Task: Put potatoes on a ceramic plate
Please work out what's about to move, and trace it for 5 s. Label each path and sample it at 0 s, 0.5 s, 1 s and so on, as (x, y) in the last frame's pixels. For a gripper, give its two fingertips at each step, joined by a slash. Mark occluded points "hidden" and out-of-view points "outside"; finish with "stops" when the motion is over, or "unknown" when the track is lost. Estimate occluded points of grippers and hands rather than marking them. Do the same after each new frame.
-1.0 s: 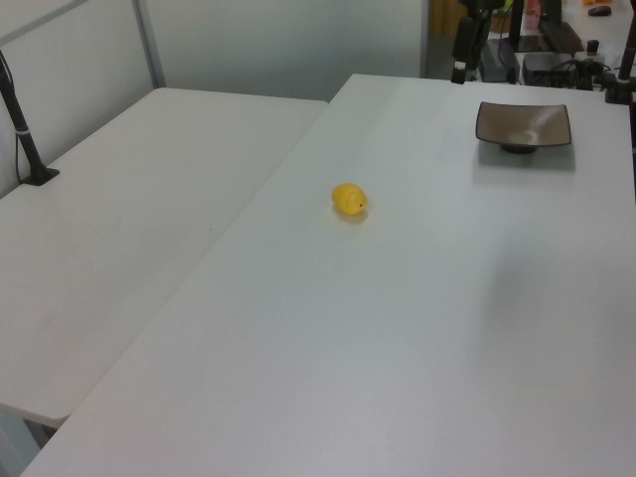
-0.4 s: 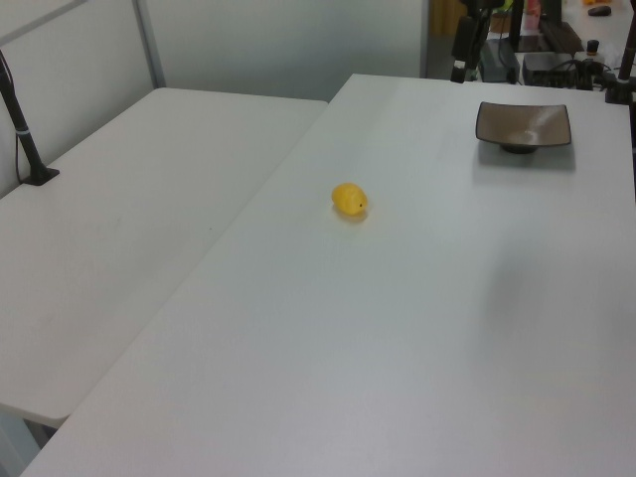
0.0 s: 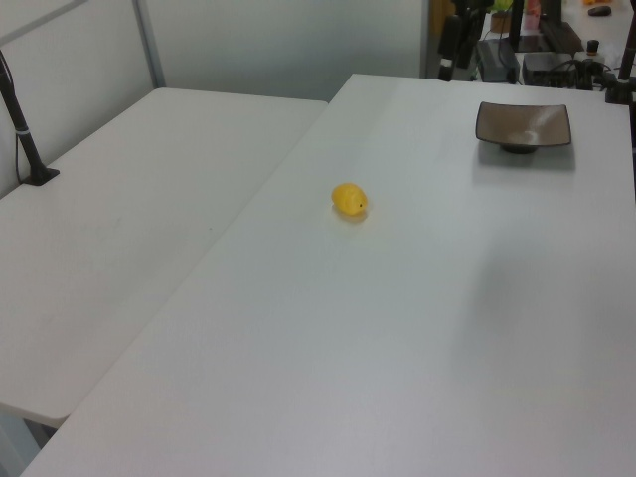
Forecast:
yellow potato: (350, 199) (350, 199) (350, 199) (350, 199) (350, 199) (350, 199) (351, 199) (349, 189) (353, 150) (404, 83) (469, 49)
gripper: (460, 69)/(444, 81) (424, 89)/(397, 99) (394, 125)/(361, 137) (371, 144)/(339, 157) (359, 161)/(329, 175) (361, 178)/(332, 194) (363, 192)/(337, 209) (360, 200)/(341, 211) (357, 160)/(338, 170) (411, 86)/(390, 94) (479, 55)/(471, 63)

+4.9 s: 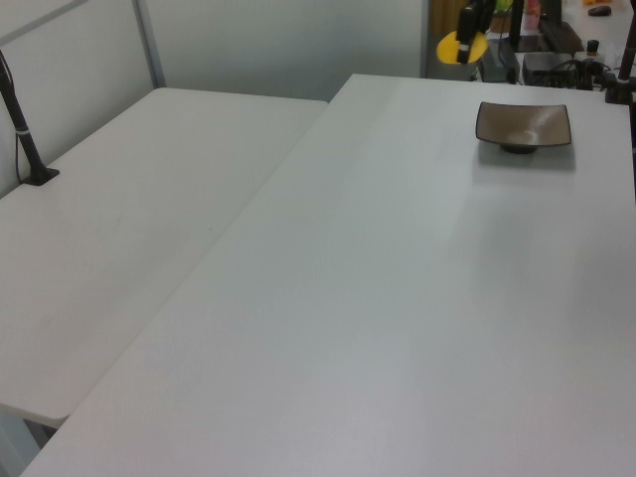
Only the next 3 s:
yellow potato: (462, 48) (500, 53) (502, 95) (515, 119) (526, 126) (532, 128) (533, 128)
gripper: (471, 57)/(461, 64) (505, 60)/(506, 68) (506, 96)/(508, 108) (523, 119)/(528, 132) (524, 111)/(531, 129) (520, 61)/(522, 78) (535, 18)/(527, 28)

